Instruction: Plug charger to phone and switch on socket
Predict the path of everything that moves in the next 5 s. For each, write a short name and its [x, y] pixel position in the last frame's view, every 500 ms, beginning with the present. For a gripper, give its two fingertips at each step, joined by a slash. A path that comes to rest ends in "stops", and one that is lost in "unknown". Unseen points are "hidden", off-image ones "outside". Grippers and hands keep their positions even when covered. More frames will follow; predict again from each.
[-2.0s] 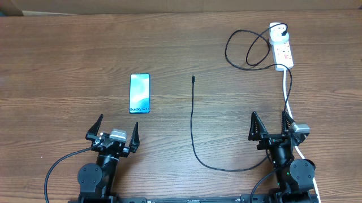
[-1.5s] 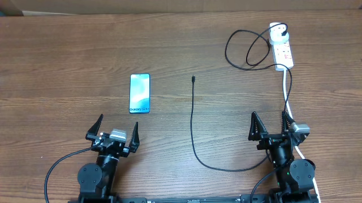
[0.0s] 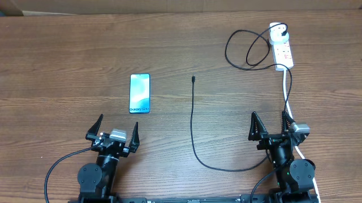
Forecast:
robot's left gripper: [103, 116]/[134, 122] [103, 116]/[134, 122] [103, 116]/[134, 122] [103, 116]/[134, 122] [103, 115]/[134, 122] [102, 114]/[133, 121] [100, 115]/[132, 120] [98, 115]/[130, 120] [96, 115]/[128, 118] [92, 93]/[127, 99] [102, 77]/[134, 81]
robot's right gripper: [254, 114]/[281, 112] [254, 114]/[281, 112] [254, 114]/[281, 112] [254, 114]/[281, 112] [254, 114]/[281, 112] [254, 114]/[281, 112] [254, 114]/[282, 112] [254, 114]/[282, 112] [255, 115]/[284, 112] [260, 109]/[292, 103] [249, 95]/[280, 91]

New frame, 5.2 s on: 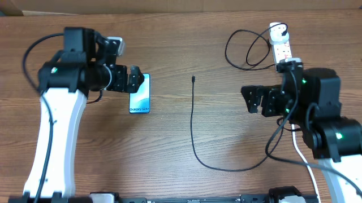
robot's left gripper: [112, 76]/[141, 78] [121, 93]/[143, 86] [124, 99]/[143, 92] [126, 93]/[144, 86] [129, 98]/[146, 91] [130, 96]/[148, 91] [130, 97]/[152, 96] [129, 93]/[151, 92] [129, 94]/[150, 91] [131, 95]/[148, 92] [131, 97]/[148, 95]
robot's right gripper: [243, 91]/[271, 88] [231, 94]/[256, 93] [230, 95]/[255, 95] stops

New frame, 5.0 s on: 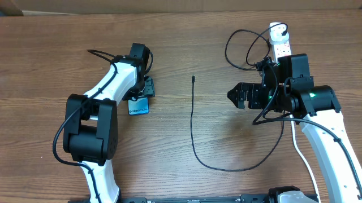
robot's left gripper: [131, 97]/[148, 95] [124, 89]/[146, 84] [124, 91]/[147, 85] [126, 95]/[149, 90] [126, 93]/[146, 90] [129, 93]/[148, 91] [129, 95]/[147, 93] [130, 92]/[148, 90] [130, 91]/[149, 88] [131, 97]/[149, 94] [131, 98]/[149, 96]

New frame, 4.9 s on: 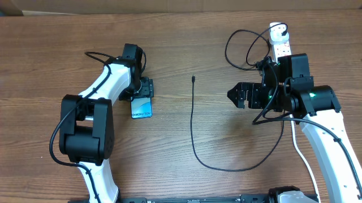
blue-screen Galaxy phone: [141, 99] [140, 101] [140, 102] [141, 102] [141, 101] [141, 104] [142, 102] [146, 95] [153, 89] [162, 86] [164, 80]
robot's left gripper: [131, 98]/[150, 95] [131, 100]/[149, 97] [130, 102]/[150, 100] [129, 105]/[150, 102] [131, 105]/[150, 101] [132, 107]/[150, 103] [133, 102]/[150, 98] [136, 96]/[153, 91] [145, 91]/[161, 84] [156, 88]/[170, 79] [160, 85]/[172, 74]
robot's right gripper: [229, 95]/[254, 96] [229, 95]/[254, 95] [229, 95]/[254, 95] [229, 95]/[254, 95] [229, 95]/[254, 95] [229, 94]/[254, 94] [227, 93]/[251, 94] [218, 89]/[239, 95] [190, 88]/[211, 93] [180, 89]/[202, 95] [186, 86]/[208, 93]

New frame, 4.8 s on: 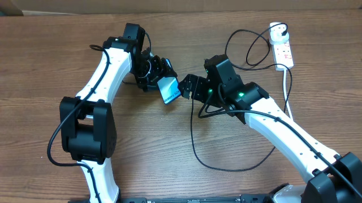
blue-screen Galaxy phone: [166, 82] [160, 77] [164, 74] [169, 74] [172, 71] [172, 72] [171, 75] [171, 78] stops
robot's left gripper: [161, 87]/[174, 76] [156, 82]/[165, 69] [162, 81]/[169, 65] [169, 82]/[172, 63] [171, 80]/[174, 61] [170, 82]/[173, 63] [168, 84]/[171, 66] [168, 87]/[171, 68] stops
robot's right gripper: [181, 88]/[202, 94] [202, 80]/[224, 90] [207, 80]/[228, 91] [207, 81]/[229, 92] [207, 82]/[229, 92] [203, 79]/[226, 82] [180, 76]/[205, 73] [169, 79]/[192, 76] [169, 77]/[186, 77] [169, 78]/[181, 78] [171, 77]/[178, 78]

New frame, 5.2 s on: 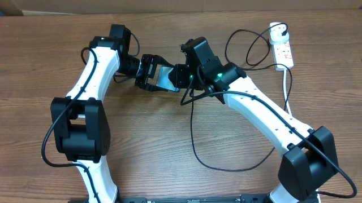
blue-screen Galaxy phone: [170, 80] [170, 83] [181, 73] [199, 55] [203, 40] [194, 33] [183, 35] [177, 40] [174, 44] [167, 45] [164, 42]
robot's left gripper: [168, 87]/[172, 69] [169, 82]/[172, 70] [168, 76]/[168, 75] [168, 61]/[175, 46] [175, 50]/[178, 35] [176, 48]/[177, 32] [176, 48]/[178, 32] [176, 49]/[178, 32] [176, 48]/[178, 30] [173, 43]/[175, 26] [169, 37]/[169, 30]
robot's right gripper: [171, 78]/[178, 78] [176, 79]/[176, 79] [180, 79]/[180, 79] [214, 55]/[214, 55] [213, 38]/[213, 38] [209, 32]/[209, 32] [190, 38]/[190, 38] [189, 43]/[189, 43] [182, 53]/[182, 53] [173, 57]/[173, 57] [170, 55]/[170, 55]

